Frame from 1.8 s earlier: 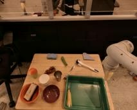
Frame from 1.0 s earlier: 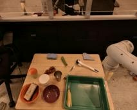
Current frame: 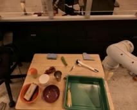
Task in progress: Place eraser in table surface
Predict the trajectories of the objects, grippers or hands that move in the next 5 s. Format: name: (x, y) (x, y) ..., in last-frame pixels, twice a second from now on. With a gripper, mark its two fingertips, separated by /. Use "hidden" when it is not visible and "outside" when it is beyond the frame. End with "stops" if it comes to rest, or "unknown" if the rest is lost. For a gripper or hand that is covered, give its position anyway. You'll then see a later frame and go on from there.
robot's right gripper: (106, 79)/(102, 64) (105, 81)/(100, 65) (94, 86)/(86, 69) (81, 91)/(69, 77) (80, 92)/(67, 78) (77, 92)/(64, 79) (63, 90)/(49, 79) (51, 89)/(37, 80) (48, 90)/(33, 82) (48, 90)/(33, 82) (42, 90)/(26, 82)

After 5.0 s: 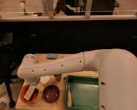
whiteboard eraser: (31, 92) (31, 92) (31, 92) (31, 92) (31, 92) (31, 92) (31, 92) (31, 92) (30, 92) (30, 91) (28, 89)
robot's right gripper: (42, 90)/(26, 82) (36, 91)/(22, 83) (37, 92)/(23, 84) (35, 92)/(22, 84) (34, 92)/(21, 84) (36, 92)/(23, 83) (36, 92)/(23, 84) (36, 93)/(23, 85) (33, 91)/(25, 87) (29, 89)/(28, 88) (27, 86)/(26, 86)

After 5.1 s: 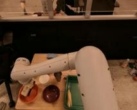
whiteboard eraser: (28, 88) (28, 83) (28, 81) (28, 80) (25, 74) (26, 68) (30, 64) (34, 61) (37, 60) (37, 60) (38, 61)
robot's right gripper: (26, 85)/(25, 85) (27, 79)/(26, 79) (27, 77)/(26, 76) (27, 77)/(26, 76) (24, 71)/(23, 70) (26, 64)/(25, 63) (29, 60)/(29, 60) (35, 60)/(35, 59) (37, 58)/(37, 57) (37, 58)/(37, 57) (38, 59)/(38, 58)

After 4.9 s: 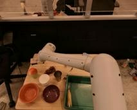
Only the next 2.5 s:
whiteboard eraser: (37, 61) (39, 62) (40, 62) (41, 63) (42, 63) (42, 63)
robot's right gripper: (38, 59)/(38, 58) (39, 58)/(39, 58) (41, 59)/(42, 59) (43, 60)/(43, 59) (43, 60)/(44, 60) (43, 63)/(44, 58)

